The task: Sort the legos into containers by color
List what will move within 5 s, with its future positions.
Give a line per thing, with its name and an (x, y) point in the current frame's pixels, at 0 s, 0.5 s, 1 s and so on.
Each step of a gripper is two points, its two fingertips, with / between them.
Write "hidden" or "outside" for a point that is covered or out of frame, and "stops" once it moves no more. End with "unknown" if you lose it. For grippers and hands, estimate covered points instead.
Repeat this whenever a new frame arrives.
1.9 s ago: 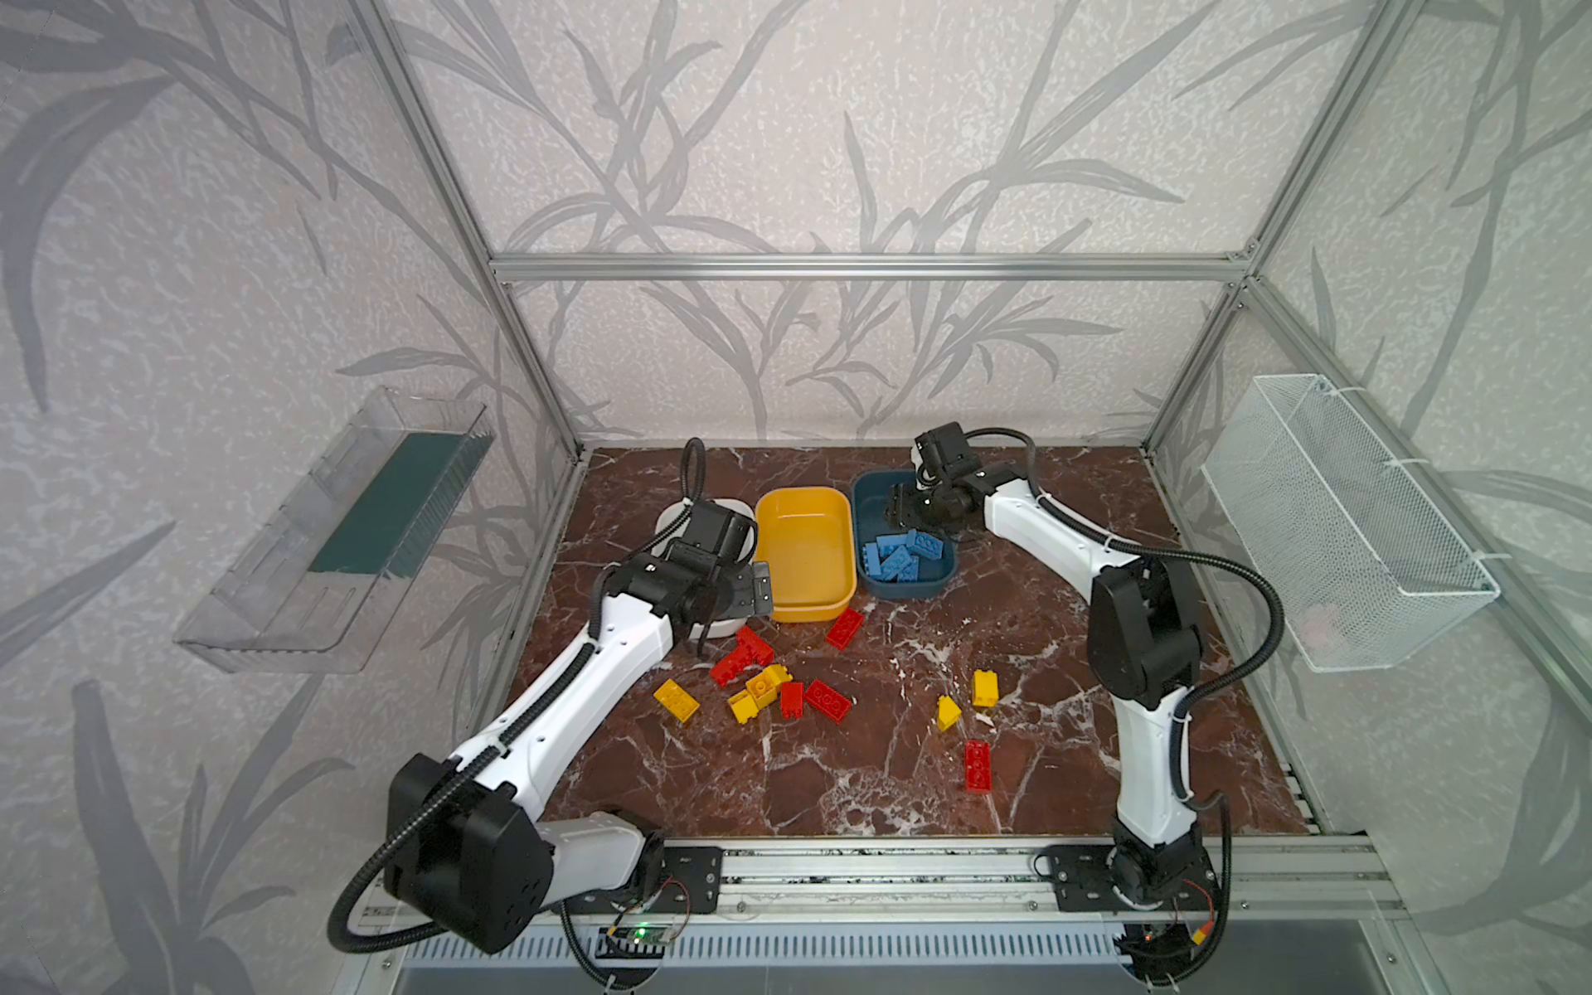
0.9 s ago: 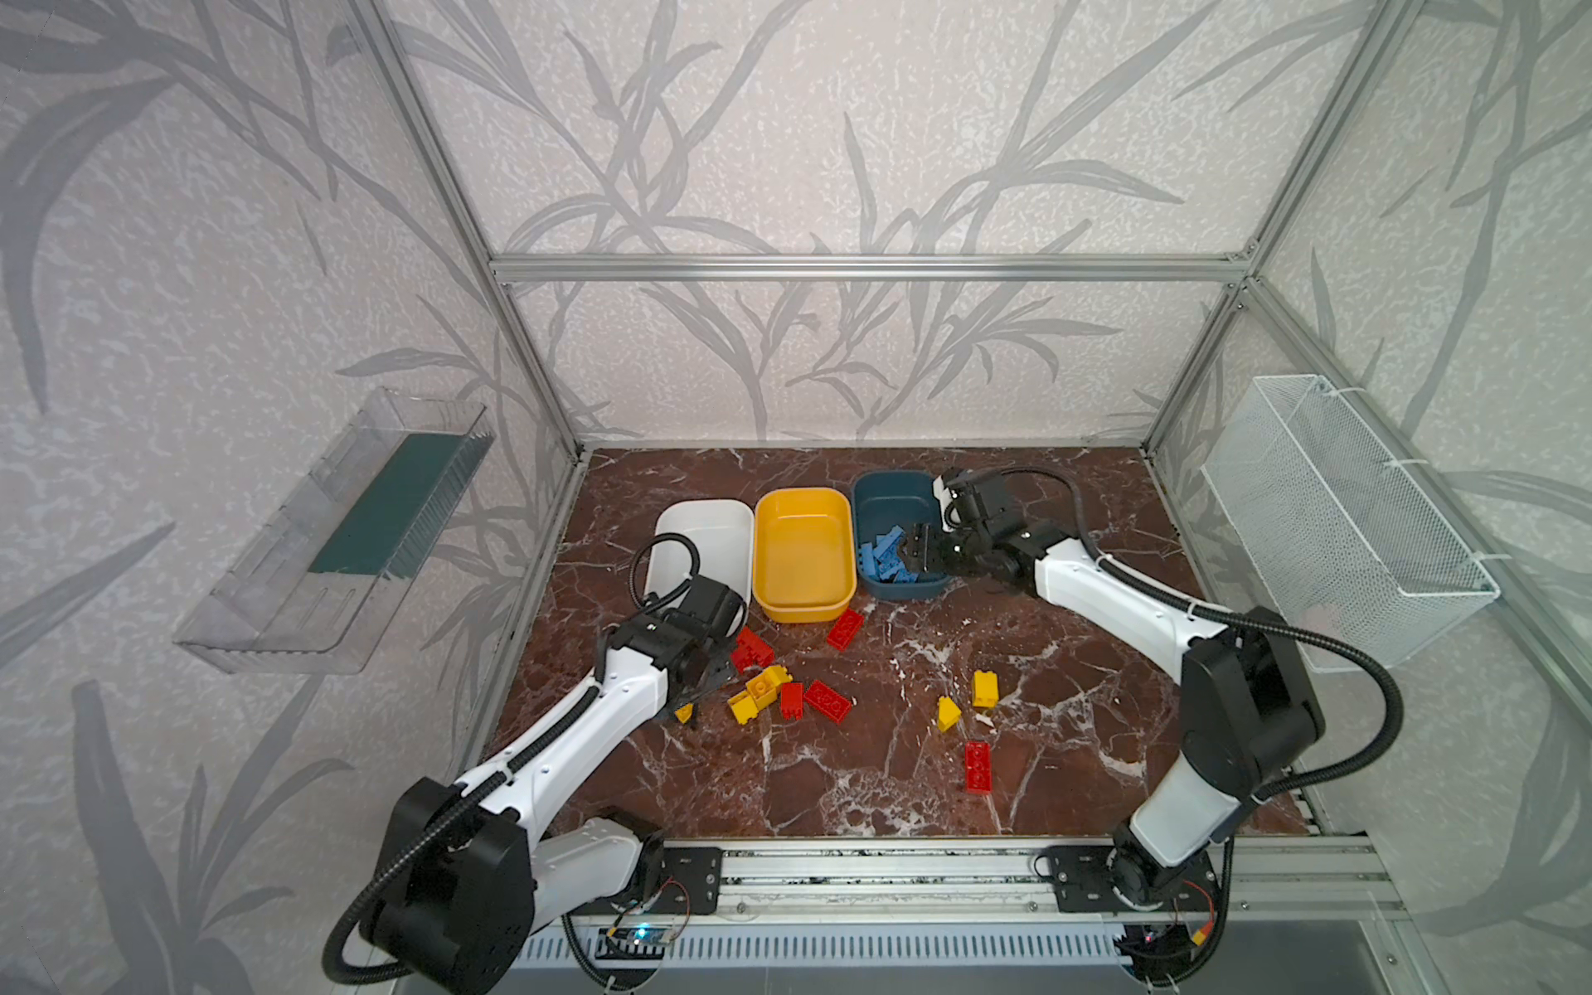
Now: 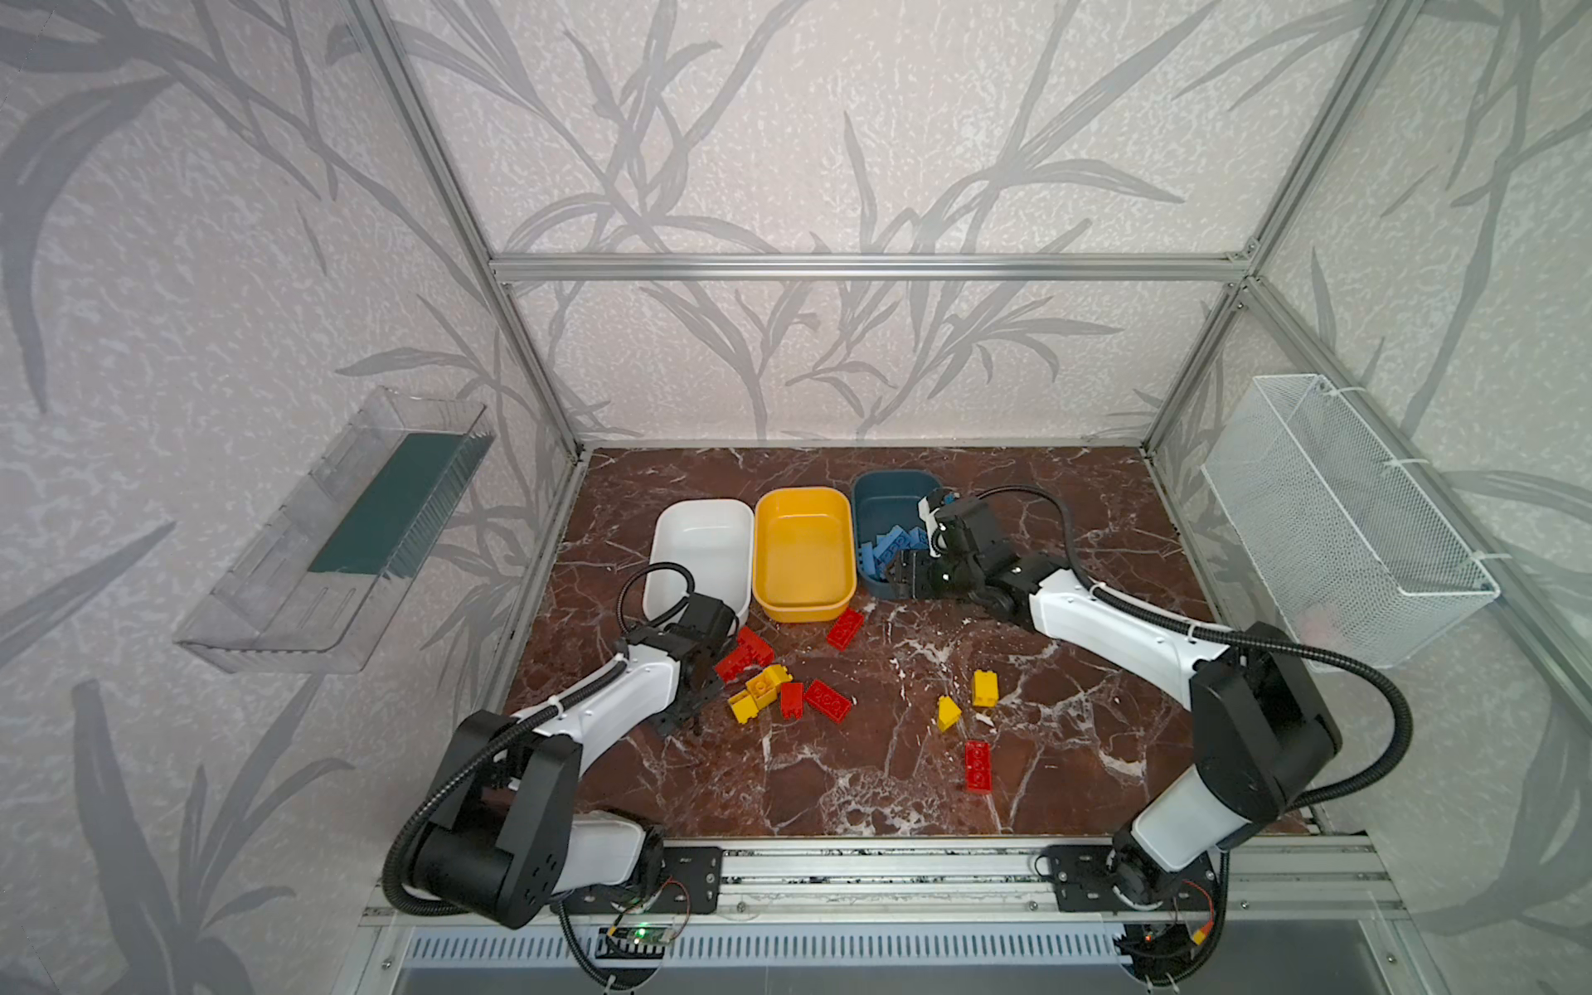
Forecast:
left gripper: (662, 711)/(689, 726) (666, 709)/(688, 721) (687, 638)/(709, 649) (735, 575)/(758, 583) (782, 545)/(804, 550) (784, 546)/(821, 542) (757, 567)/(810, 556) (721, 600)/(776, 590) (710, 618)/(765, 611) stops
right gripper: (903, 570)/(905, 597) (904, 570)/(907, 598) (924, 583)/(926, 610) (939, 601)/(941, 631) (944, 612)/(946, 642) (947, 612)/(949, 642) (956, 621)/(958, 651) (971, 637)/(973, 669) (972, 665)/(983, 691) stops

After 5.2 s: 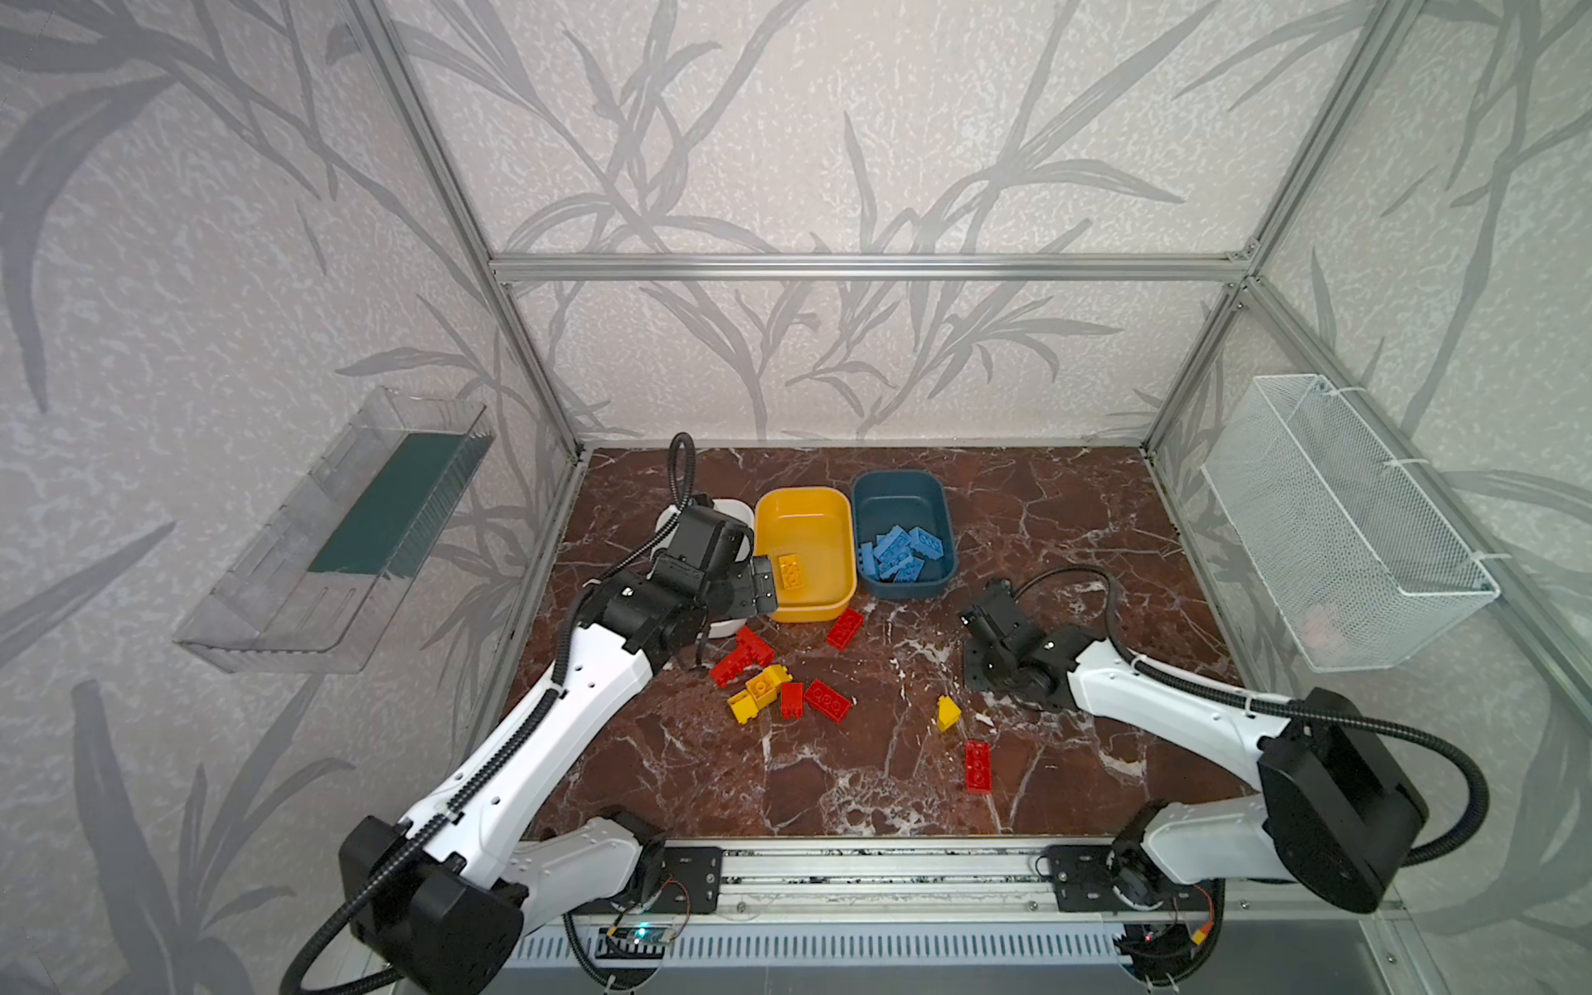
left gripper: (711, 617)/(769, 609) (699, 617)/(756, 607) (682, 619)/(734, 604) (684, 619)/(739, 604) (687, 614)/(741, 599) (682, 652)/(731, 638) (686, 695)/(730, 682) (711, 712)/(756, 696) (711, 727)/(757, 704) stops
right gripper: (970, 674)/(988, 689) (928, 609)/(940, 627) (866, 560)/(878, 575) (823, 545)/(836, 562) (803, 532)/(818, 562) (822, 548)/(837, 577) (850, 570)/(864, 597) (877, 591)/(889, 618) stops

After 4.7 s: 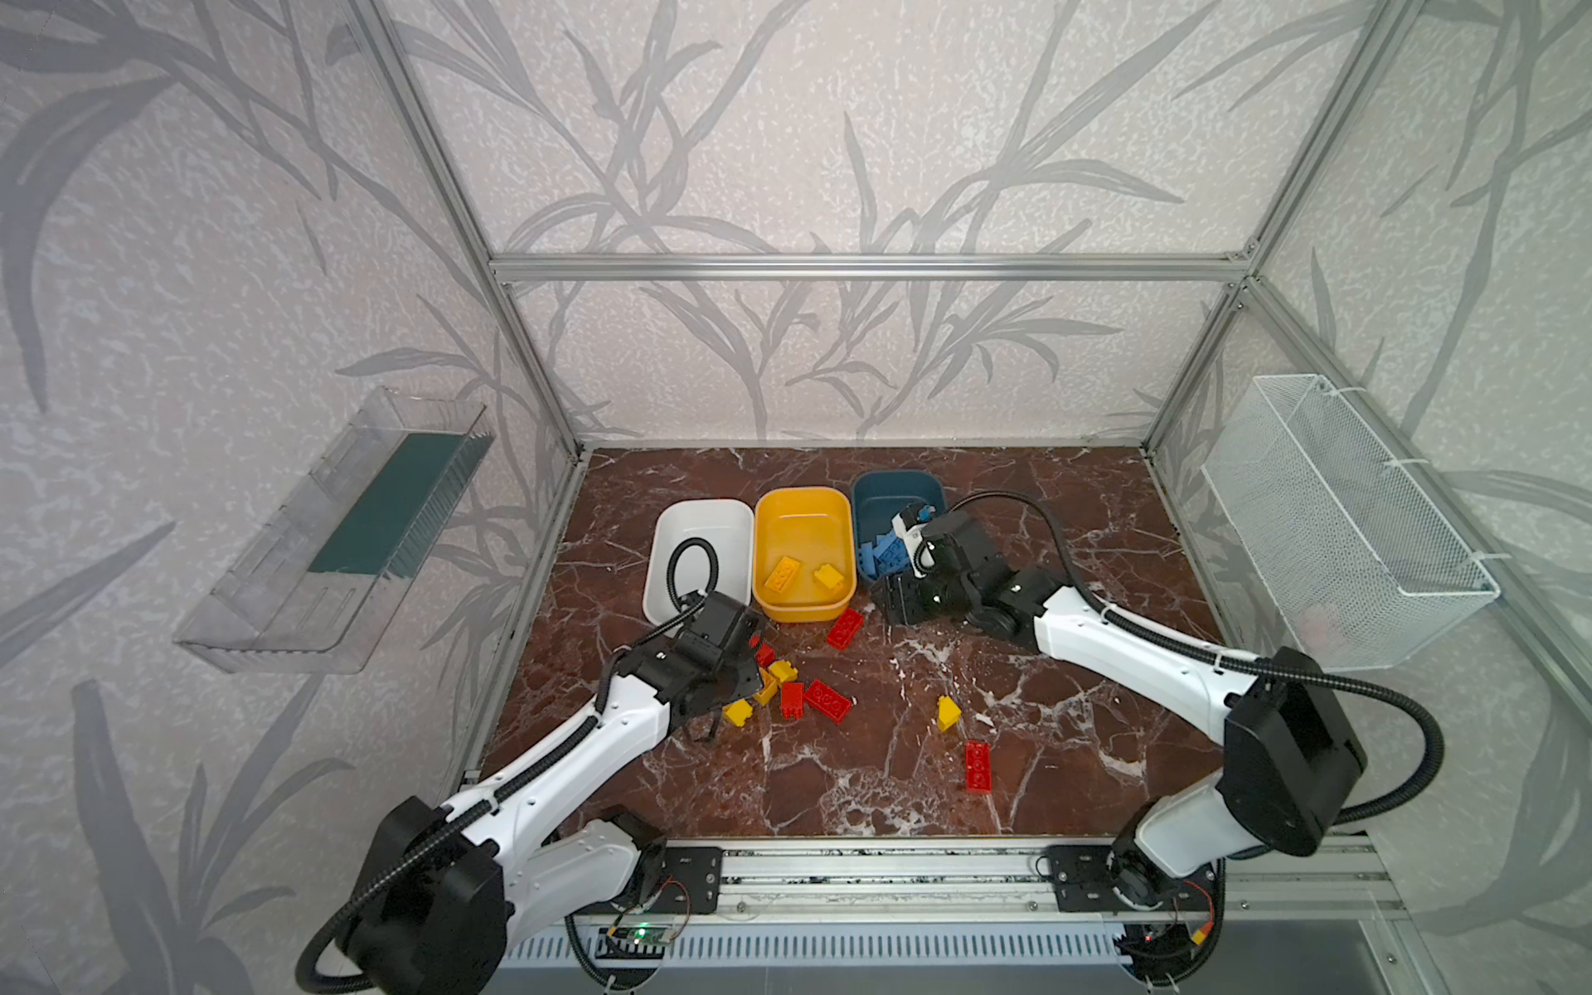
sloped yellow lego brick: (739, 711) hidden hidden (734, 719) hidden hidden hidden hidden (816, 542) stops
left gripper: (706, 706)/(751, 692) (704, 741)/(751, 719) (714, 739)/(751, 716) (719, 736)/(746, 719) (729, 693)/(755, 677) (765, 602)/(790, 592) (784, 556)/(808, 546) (776, 546)/(811, 533) (764, 542)/(811, 525) (731, 582)/(786, 567) (714, 614)/(769, 602)
right gripper: (881, 595)/(893, 622) (883, 597)/(895, 624) (886, 599)/(898, 627) (888, 604)/(900, 634) (888, 611)/(900, 641) (894, 630)/(906, 660) (903, 640)/(918, 670) (910, 644)/(925, 674) (915, 647)/(930, 677) (913, 684)/(935, 711) (918, 714)/(945, 734)

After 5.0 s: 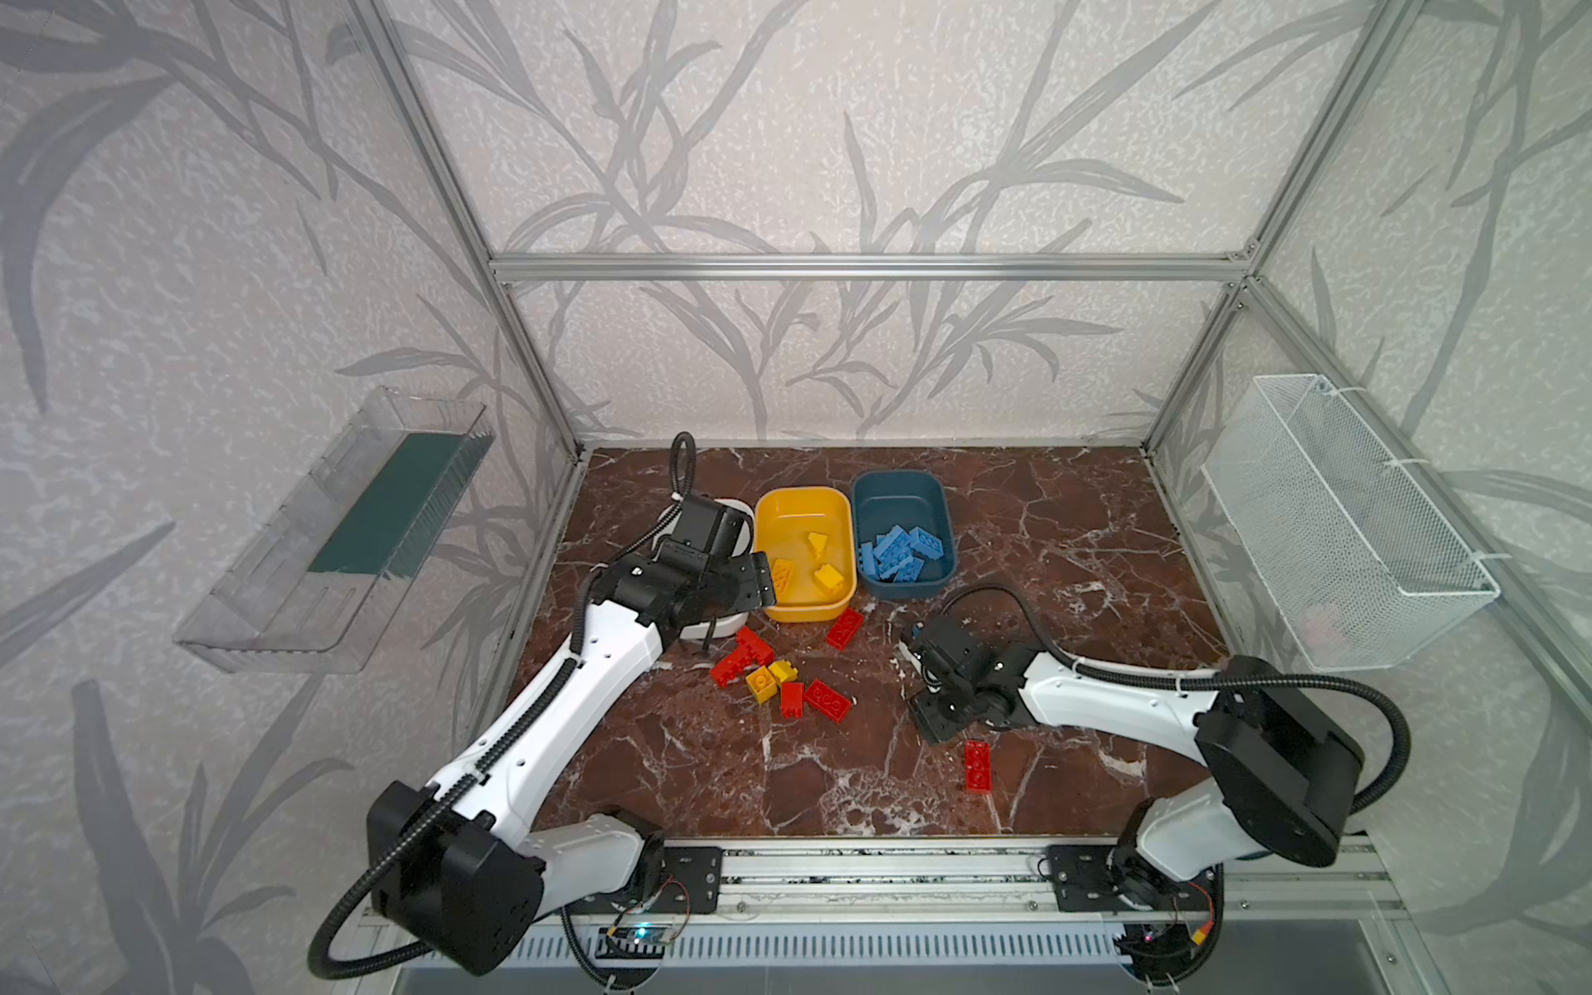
left gripper: (714, 614)/(769, 602) (711, 614)/(766, 602) (702, 627)/(757, 614) (685, 658)/(742, 646) (680, 680)/(737, 668) (679, 684)/(736, 672) (685, 684)/(742, 672) (697, 685)/(751, 673) (720, 691)/(770, 680) (734, 698)/(782, 685) (734, 701)/(775, 689)
right gripper: (918, 714)/(945, 734) (927, 720)/(950, 737) (920, 706)/(939, 721) (889, 661)/(905, 678) (845, 600)/(858, 615) (810, 561)/(822, 576) (787, 540)/(804, 567) (802, 542)/(819, 569) (873, 563)/(888, 591) (894, 592)/(909, 622) (895, 592)/(910, 622)

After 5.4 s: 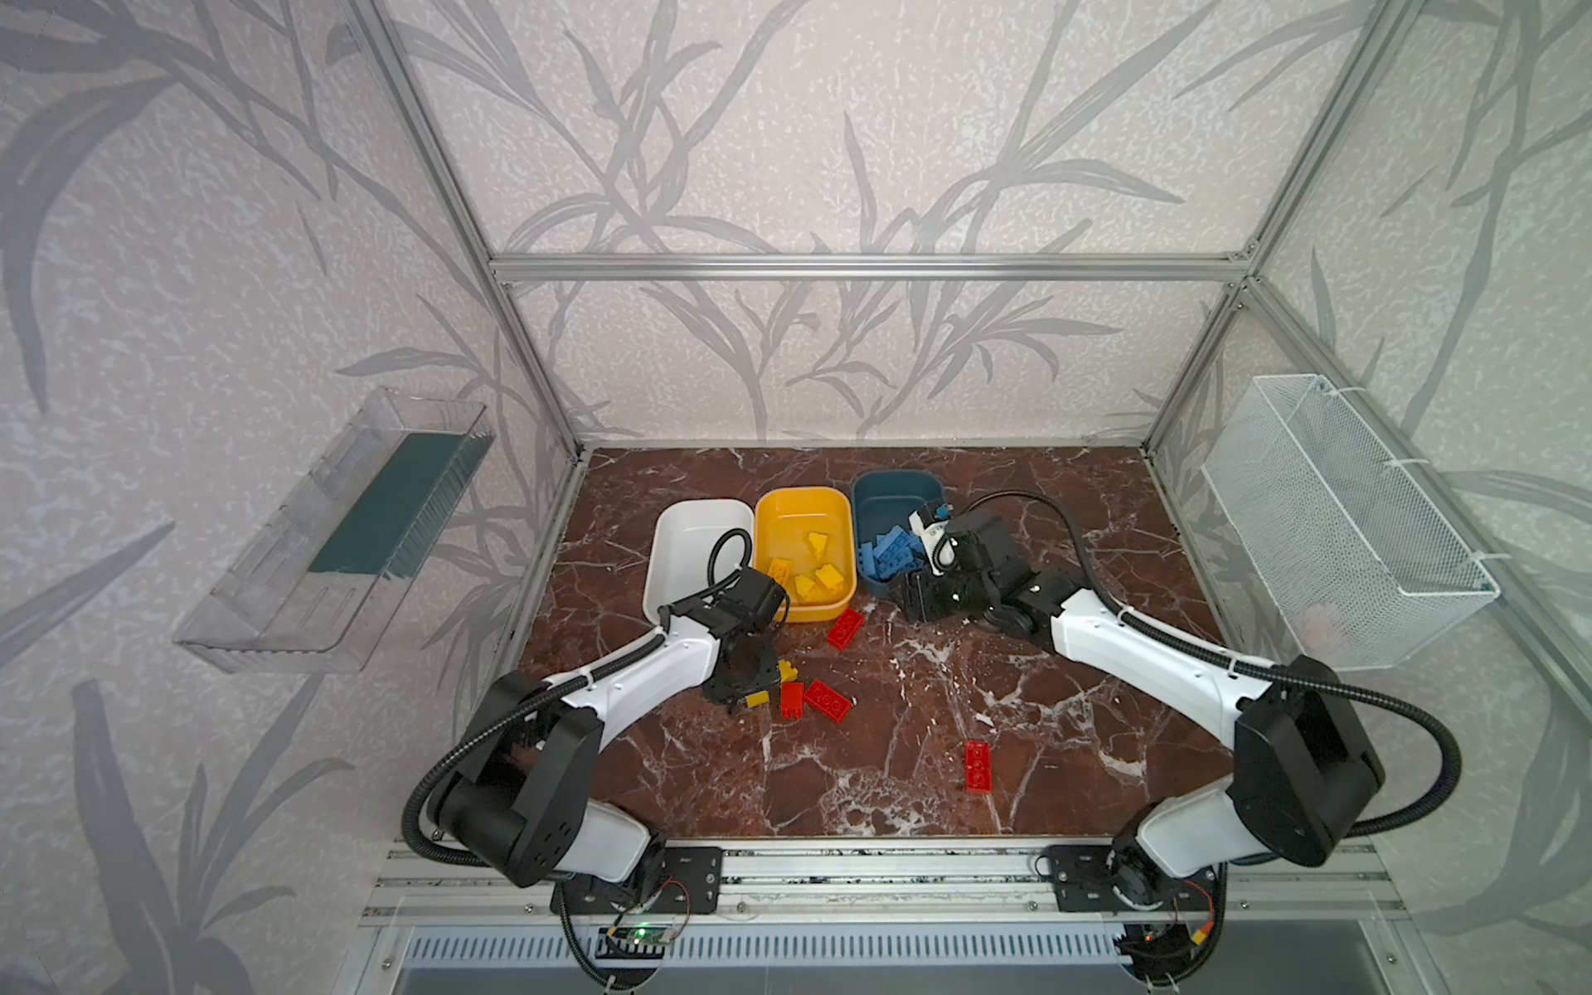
yellow lego brick: (756, 689) (754, 689) hidden hidden hidden (799, 557) (799, 557) (799, 557) (799, 557) (799, 557) hidden
left gripper: (736, 701)/(771, 692) (736, 701)/(769, 694) (762, 619)/(793, 610) (786, 557)/(816, 548) (775, 545)/(816, 532) (735, 562)/(788, 546) (686, 616)/(741, 602) (673, 637)/(728, 624) stops
right gripper: (895, 592)/(910, 622) (895, 592)/(910, 622) (895, 617)/(912, 647) (889, 644)/(908, 674) (856, 674)/(878, 703) (813, 694)/(839, 721) (777, 692)/(807, 717) (766, 688)/(796, 708) (764, 685)/(790, 703) (766, 684)/(787, 700) (779, 655)/(797, 669)

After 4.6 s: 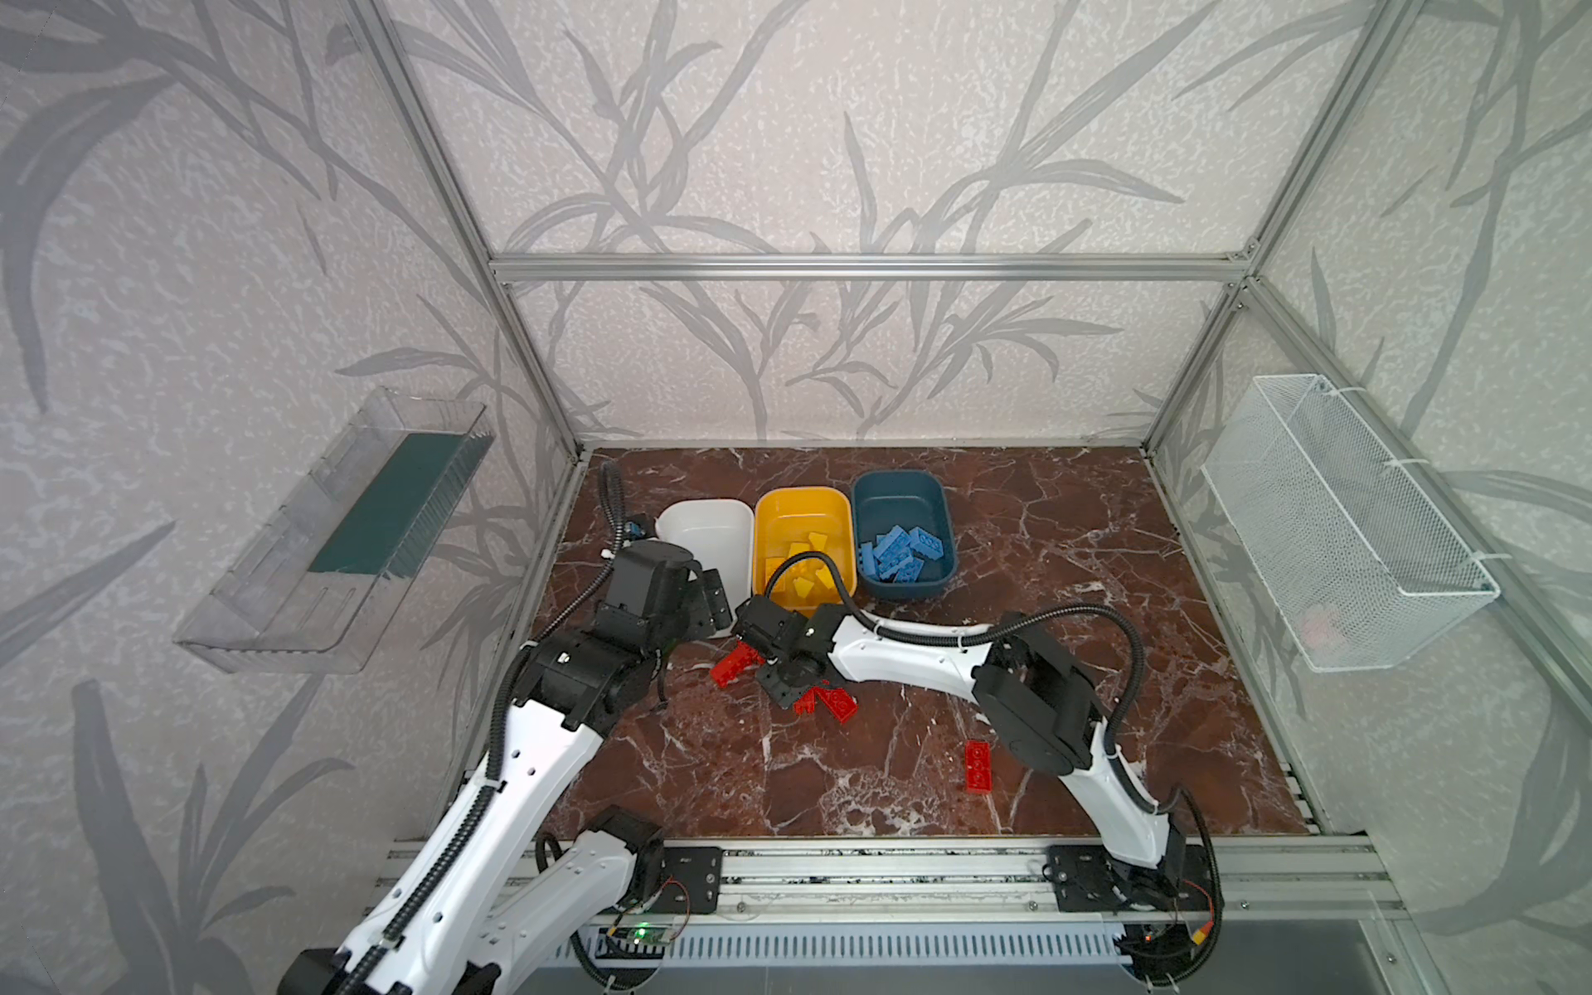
long red lego brick: (731, 664) (731, 664) (731, 664) (731, 664) (731, 664) (731, 664) (731, 664) (735, 668) (739, 665) (737, 631) (711, 595)
left gripper: (672, 637)/(726, 624) (672, 637)/(726, 624) (673, 637)/(727, 624) (675, 637)/(730, 624) (683, 639)/(736, 627) (705, 653)/(752, 643) (713, 666)/(761, 665) (720, 667)/(755, 669) (724, 662)/(755, 665) (722, 628)/(752, 629) (695, 593)/(726, 588)
right gripper: (766, 684)/(786, 699) (783, 645)/(801, 658) (790, 596)/(808, 612) (775, 558)/(795, 580) (771, 544)/(791, 569) (848, 577)/(867, 607) (921, 628)/(936, 658) stops

